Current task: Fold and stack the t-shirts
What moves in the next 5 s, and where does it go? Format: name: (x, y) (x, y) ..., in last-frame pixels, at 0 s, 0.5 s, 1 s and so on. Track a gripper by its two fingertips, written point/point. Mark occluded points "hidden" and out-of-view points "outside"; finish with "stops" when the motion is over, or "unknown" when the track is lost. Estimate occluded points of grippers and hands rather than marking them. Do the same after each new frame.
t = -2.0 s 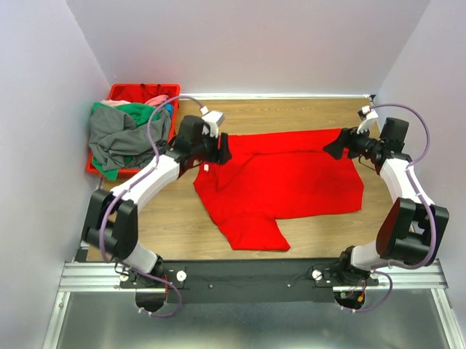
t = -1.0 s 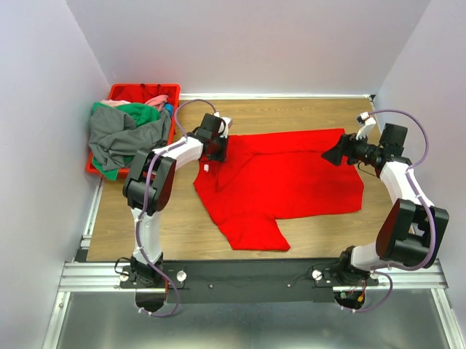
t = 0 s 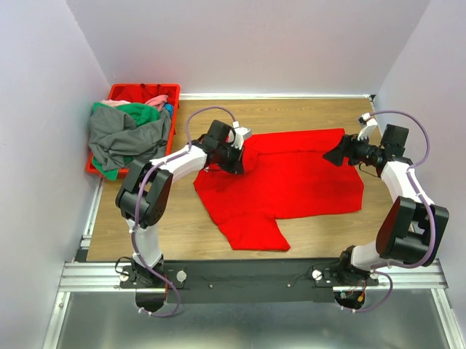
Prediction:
red t-shirt: (276, 182) (276, 182) (276, 182) (276, 182) (276, 182) (276, 182) (276, 182) (276, 182) (281, 167) (283, 161) (283, 160)
robot's left gripper: (243, 172)/(243, 172) (249, 177)/(254, 180) (214, 144)/(227, 147) (195, 133)/(208, 131) (195, 134)/(205, 133) (200, 137)/(209, 136) (204, 139)/(211, 139) (208, 139)/(215, 138) (210, 123)/(214, 122) (205, 115)/(212, 113) (174, 93)/(198, 96)
robot's right gripper: (324, 155)/(338, 152) (324, 156)/(338, 153) (324, 158)/(338, 156) (323, 161)/(337, 160) (328, 153)/(343, 154) (334, 143)/(348, 146) (339, 142)/(350, 144) (344, 142)/(344, 142) (348, 128)/(348, 128) (336, 117)/(354, 119) (335, 136)/(357, 132)

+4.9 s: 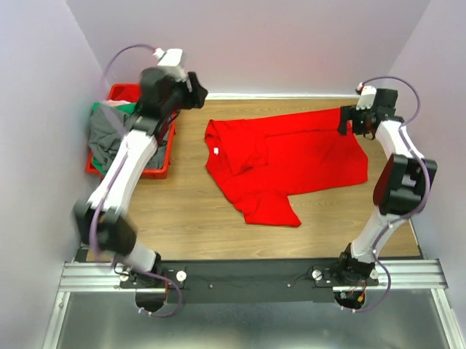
robot's left gripper: (188, 90)/(206, 91) (172, 152)/(195, 158) (165, 148)/(190, 155) (166, 149)/(190, 155) (168, 149)/(192, 156) (183, 153)/(203, 162) (183, 152)/(202, 162) (183, 152)/(202, 162) (189, 154)/(206, 164) (231, 171)/(243, 183) (264, 185)/(271, 197)
robot's right gripper: (338, 130)/(360, 128) (287, 211)/(289, 188) (269, 231)/(267, 216) (266, 220)/(266, 220) (266, 172)/(270, 164) (266, 195)/(269, 181) (259, 211)/(258, 195) (261, 194)/(261, 192) (279, 177)/(279, 177) (289, 179)/(295, 174) (308, 170)/(316, 166)

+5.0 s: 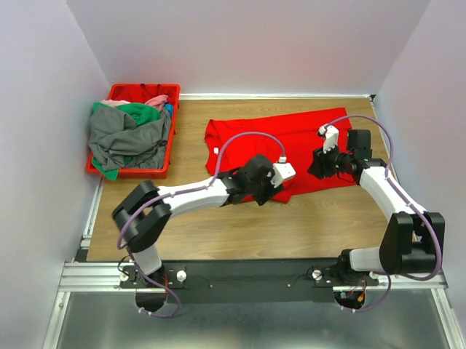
robot's left gripper: (264, 185)/(271, 197) (258, 187)/(263, 197) (259, 191)/(264, 202) (258, 190)/(262, 198) (261, 192)/(261, 192) (262, 192)/(263, 193) (262, 191)/(263, 194) (263, 192)/(264, 195) (264, 192)/(264, 192) (262, 182)/(262, 182) (258, 183)/(258, 183)
robot's right gripper: (308, 170)/(316, 166) (311, 171)/(319, 166) (311, 171)/(319, 166) (311, 171)/(319, 167) (312, 172)/(320, 168) (312, 172)/(320, 168) (312, 172)/(320, 168) (312, 172)/(320, 168) (312, 173)/(320, 169) (325, 177)/(333, 174) (351, 172)/(361, 172)

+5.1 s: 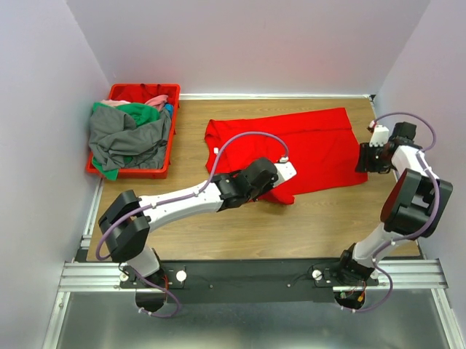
robot's left gripper: (259, 183)/(259, 183) (257, 187)/(257, 187) (258, 185)/(258, 185) (257, 186)/(257, 186) (257, 187)/(257, 187) (257, 187)/(257, 187) (257, 189)/(257, 189) (257, 189)/(257, 189) (257, 189)/(257, 189) (260, 190)/(260, 190) (257, 196)/(257, 196)
robot's right gripper: (356, 170)/(366, 170) (360, 172)/(370, 174) (362, 172)/(362, 172) (327, 164)/(333, 163) (336, 162)/(342, 161) (331, 158)/(338, 158) (319, 158)/(327, 157) (319, 160)/(323, 160) (330, 161)/(330, 161) (357, 172)/(357, 172) (365, 176)/(365, 176)

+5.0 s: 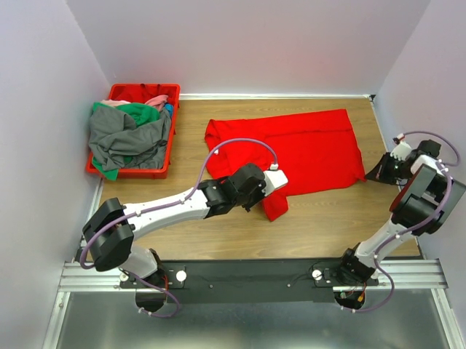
red t-shirt: (282, 157) (284, 157) (284, 156) (284, 155) (285, 151) (285, 148) (284, 145) stops
robot's left gripper: (257, 196)/(257, 196) (257, 195)/(257, 195) (254, 191)/(254, 191) (247, 172)/(247, 172) (254, 152)/(254, 152) (250, 142)/(250, 142) (250, 128)/(250, 128) (249, 125)/(249, 125) (249, 124)/(249, 124) (251, 119)/(251, 119) (254, 111)/(254, 111)
robot's right gripper: (365, 177)/(365, 177) (371, 168)/(372, 168) (373, 166)/(373, 166) (373, 161)/(373, 161) (375, 155)/(375, 155) (374, 149)/(374, 149) (370, 141)/(370, 141) stops

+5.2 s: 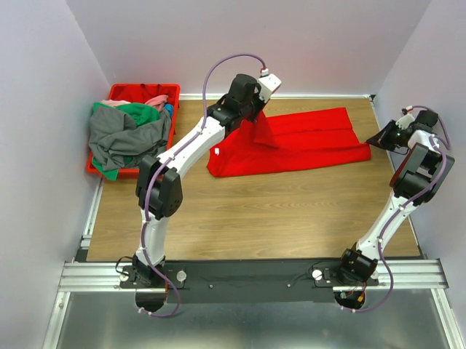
robot's left gripper: (255, 107)/(255, 107) (246, 106)/(246, 106) (243, 109)/(243, 109) (238, 112)/(238, 112) (231, 102)/(240, 106) (170, 110)/(193, 115) (170, 139)/(191, 144) stops
robot's right gripper: (368, 141)/(368, 141) (365, 135)/(365, 135) (364, 134)/(365, 134) (360, 133)/(368, 139) (350, 142)/(360, 146) (263, 146)/(270, 136) (248, 146)/(255, 136) (252, 138)/(252, 138) (248, 144)/(252, 138) (247, 148)/(251, 142) (249, 145)/(249, 145)

